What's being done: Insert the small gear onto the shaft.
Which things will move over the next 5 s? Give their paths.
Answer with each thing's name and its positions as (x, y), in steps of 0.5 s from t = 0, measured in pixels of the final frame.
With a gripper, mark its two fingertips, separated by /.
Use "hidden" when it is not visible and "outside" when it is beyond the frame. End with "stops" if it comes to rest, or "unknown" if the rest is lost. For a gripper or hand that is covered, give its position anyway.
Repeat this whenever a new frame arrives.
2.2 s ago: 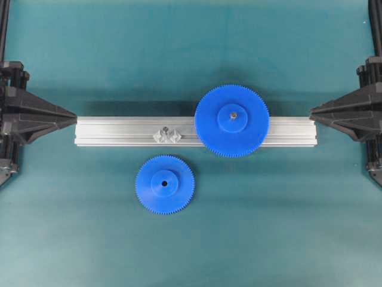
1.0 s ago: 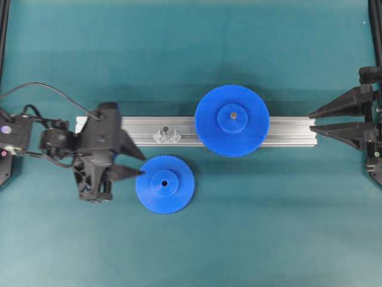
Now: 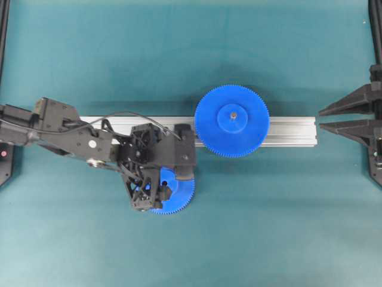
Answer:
small blue gear: (165, 184) (165, 184) (165, 184) (165, 184) (162, 180) (157, 172) (153, 164) (156, 144) (162, 131) (167, 131) (168, 130)
robot's left gripper: (178, 161)/(177, 198) (174, 165)/(173, 201) (174, 165)/(174, 201) (175, 166)/(174, 202) (169, 170)/(167, 199) (164, 166)/(163, 195) (162, 153)/(160, 186) (166, 117)/(161, 151) (177, 114)/(173, 147) (180, 118)/(177, 149) (177, 111)/(175, 142)
robot's right gripper: (324, 128)/(323, 109) (325, 125)/(325, 106) (326, 124)/(326, 105) (326, 125)/(326, 106) (325, 125)/(326, 106) (327, 124)/(328, 106) stops

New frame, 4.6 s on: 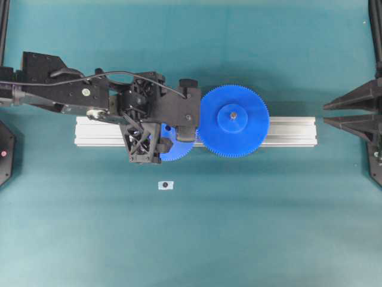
robot's left gripper: (181, 117)/(178, 148) (174, 111)/(172, 142) (172, 111)/(169, 142) (175, 108)/(172, 143) (183, 103)/(180, 140) (172, 112)/(168, 147) (174, 114)/(171, 148) (168, 119)/(167, 153) (200, 140)/(198, 176) (192, 118)/(192, 156) (129, 94)/(128, 137)

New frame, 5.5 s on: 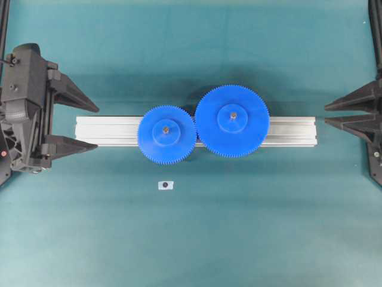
robot's left gripper: (105, 105)/(103, 148) (103, 109)/(101, 150) (103, 111)/(100, 153) stops

